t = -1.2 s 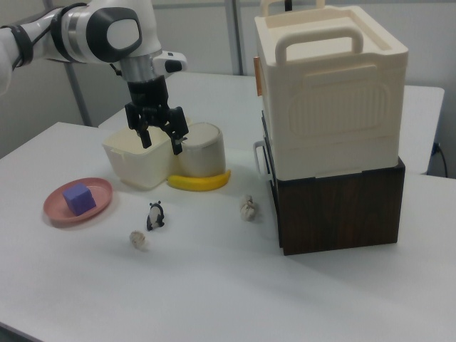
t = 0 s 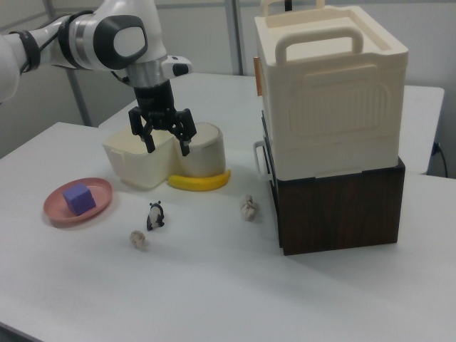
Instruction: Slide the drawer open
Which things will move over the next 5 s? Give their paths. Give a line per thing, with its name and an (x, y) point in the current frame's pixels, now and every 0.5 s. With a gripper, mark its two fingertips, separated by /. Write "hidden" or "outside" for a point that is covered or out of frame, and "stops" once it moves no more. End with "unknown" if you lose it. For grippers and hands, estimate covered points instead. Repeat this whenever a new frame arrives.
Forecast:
wooden drawer with white handle: (324, 161) (324, 161) (324, 161) (324, 161) (324, 161) (327, 162) (327, 162) (325, 162) (323, 162) (304, 163) (289, 165)
dark wooden cabinet: (331, 181) (331, 181) (331, 181) (331, 181) (331, 181) (333, 181) (334, 182) (334, 182) (334, 182) (326, 182) (320, 183)
large cream box with handles: (330, 93) (330, 93) (330, 93) (330, 93) (330, 93) (332, 93) (333, 93) (333, 93) (333, 93) (324, 94) (317, 95)
gripper: (187, 155)/(155, 153) (220, 145)/(187, 151) (249, 154)/(220, 163) (261, 165)/(236, 173) (257, 167)/(238, 173) (271, 155)/(247, 163) (272, 159)/(247, 168) (268, 177)/(249, 184) (263, 180)/(259, 182) (245, 180)/(241, 182) (205, 178)/(201, 179)

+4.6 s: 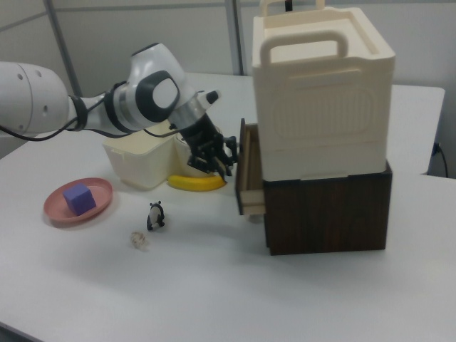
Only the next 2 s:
wooden drawer with white handle: (296, 164) (285, 165) (274, 166) (265, 167) (265, 167)
dark wooden cabinet: (323, 182) (319, 183) (314, 184) (311, 185) (311, 185)
large cream box with handles: (321, 94) (316, 95) (310, 96) (305, 96) (305, 96)
gripper: (234, 179)/(230, 181) (202, 178)/(199, 179) (199, 172)/(177, 175) (190, 152)/(165, 154) (164, 149)/(140, 146)

